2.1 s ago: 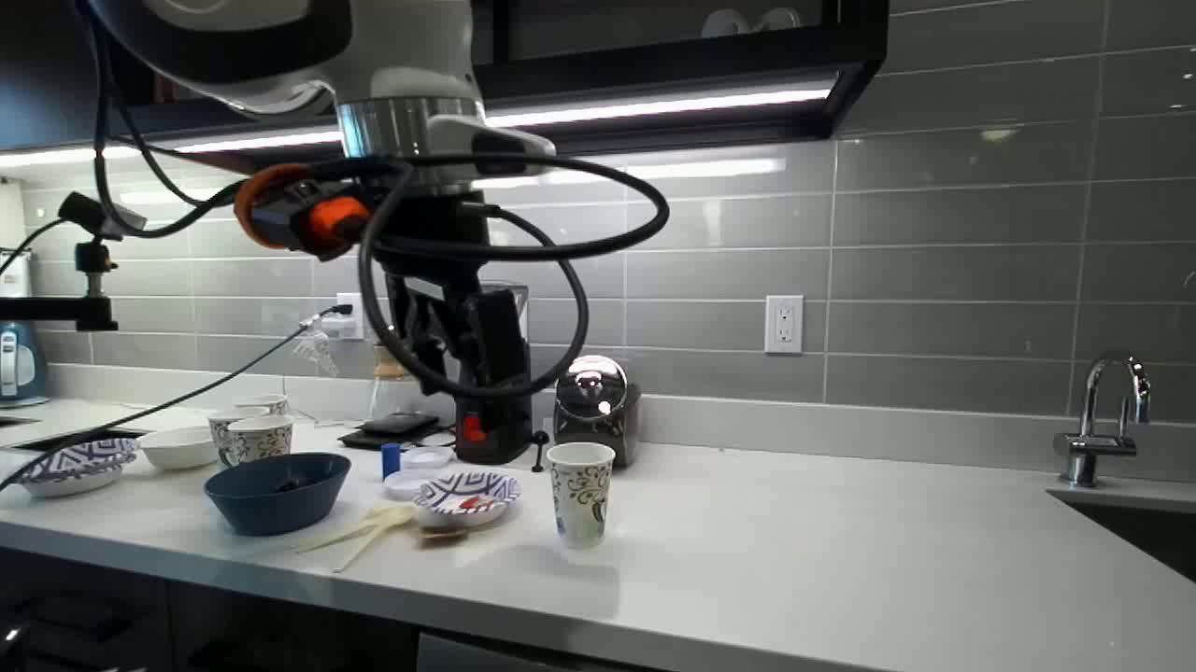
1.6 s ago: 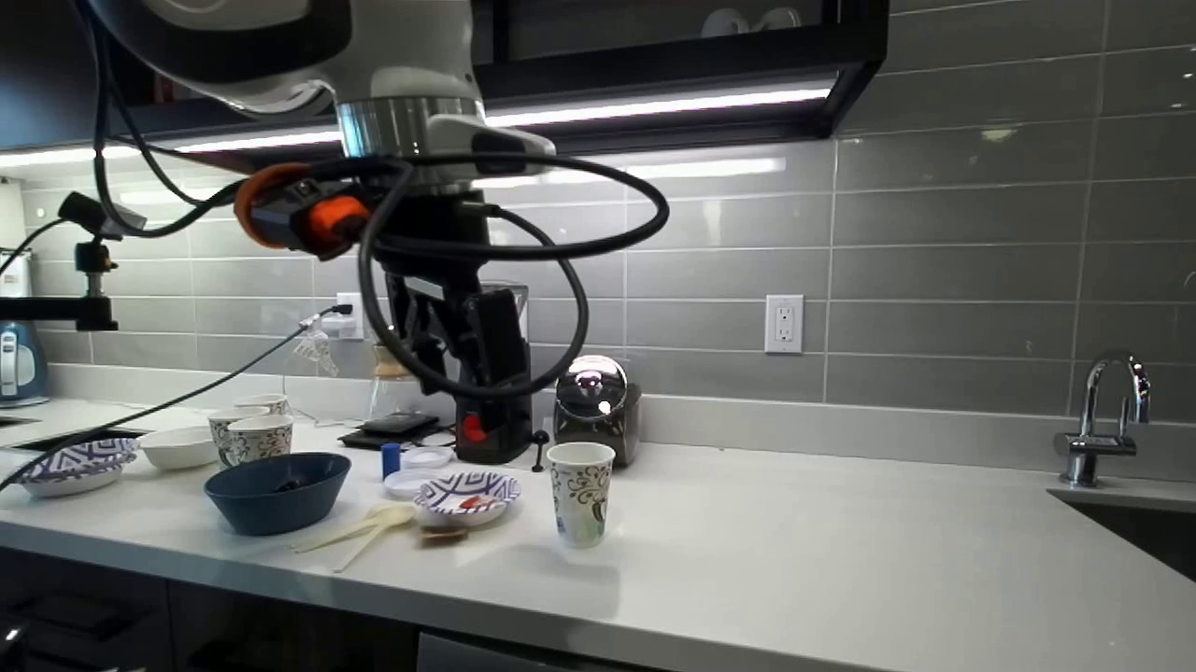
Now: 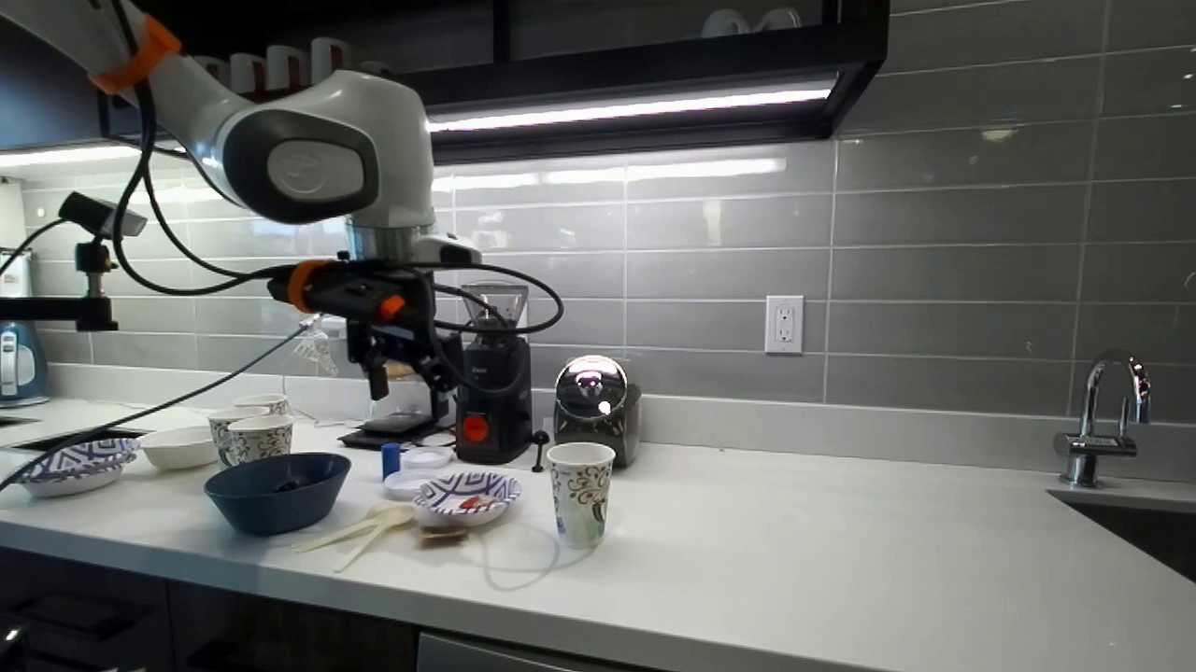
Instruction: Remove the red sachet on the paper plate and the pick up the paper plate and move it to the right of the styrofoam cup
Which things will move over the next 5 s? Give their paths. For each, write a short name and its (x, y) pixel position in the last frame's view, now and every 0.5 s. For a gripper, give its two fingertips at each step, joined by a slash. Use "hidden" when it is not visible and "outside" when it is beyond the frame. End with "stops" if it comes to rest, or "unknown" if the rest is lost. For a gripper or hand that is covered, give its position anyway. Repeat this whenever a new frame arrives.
red sachet: (476, 504) (476, 504) (476, 504) (476, 504) (476, 504) (476, 504) (479, 499) (489, 484) (490, 478) (479, 461) (456, 457)
gripper: (439, 416)/(384, 399) (460, 440)/(406, 433) (468, 469)/(426, 456) (470, 478)/(436, 462) (471, 480)/(444, 461) (476, 493)/(458, 472) (477, 510)/(465, 493) (483, 504)/(480, 499) (484, 502)/(484, 501) (478, 487)/(477, 487) (437, 487)/(437, 487)

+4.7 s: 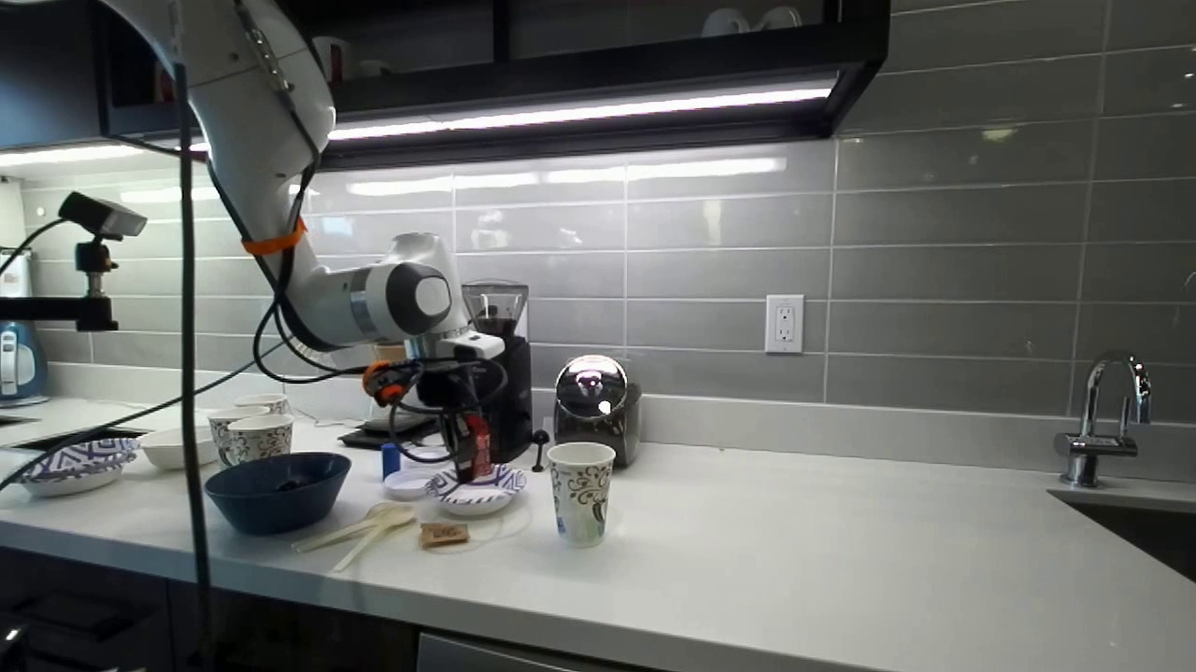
red sachet: (473, 450) (440, 463) (420, 480) (432, 510) (444, 540) (448, 553) stops
blue-patterned paper plate: (476, 489) (476, 489) (476, 489) (476, 489) (476, 489) (476, 489) (476, 489) (475, 487) (473, 477) (489, 433) (557, 373)
gripper: (466, 480)/(466, 480) (413, 492)/(413, 492) (401, 500)/(401, 500) (408, 516)/(408, 510) (414, 506)/(414, 488) (471, 471)/(468, 449) (492, 497)/(485, 470) (490, 511)/(483, 493) (489, 494)/(487, 491) (501, 430)/(500, 429) (555, 370)/(555, 369)

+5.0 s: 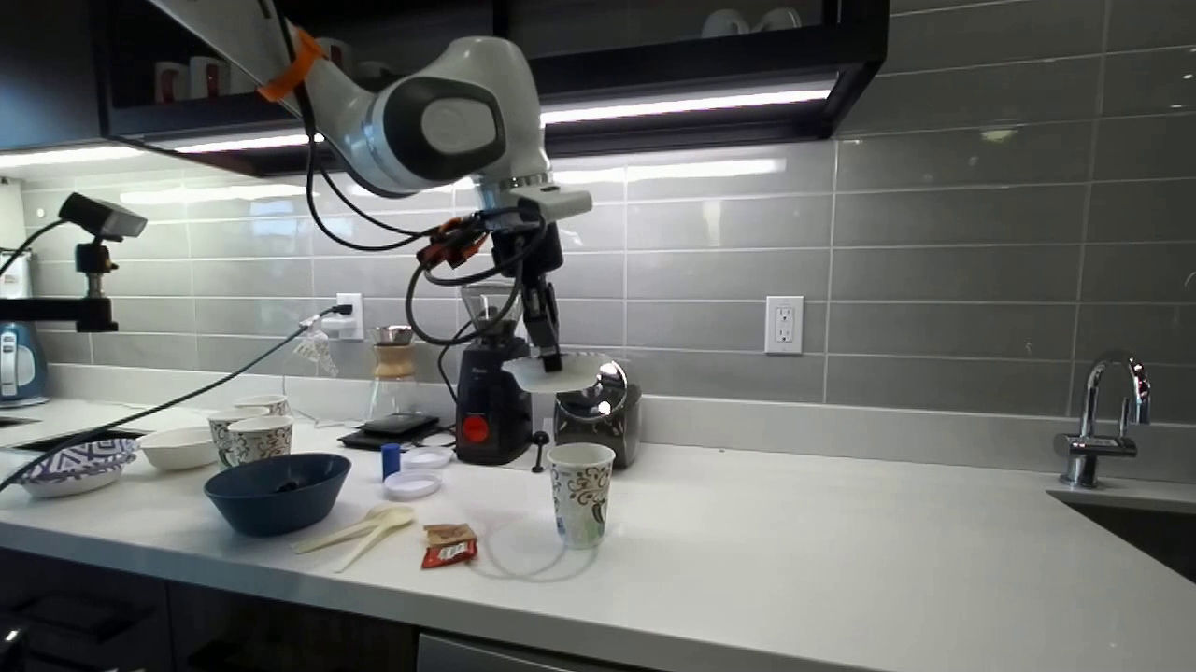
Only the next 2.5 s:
blue-patterned paper plate: (557, 373) (580, 372) (629, 379) (715, 399) (758, 469) (767, 506)
gripper: (555, 370)/(555, 369) (583, 370)/(584, 369) (614, 365)/(615, 364) (699, 398)/(700, 397) (734, 482)/(734, 481) (738, 509)/(745, 495)

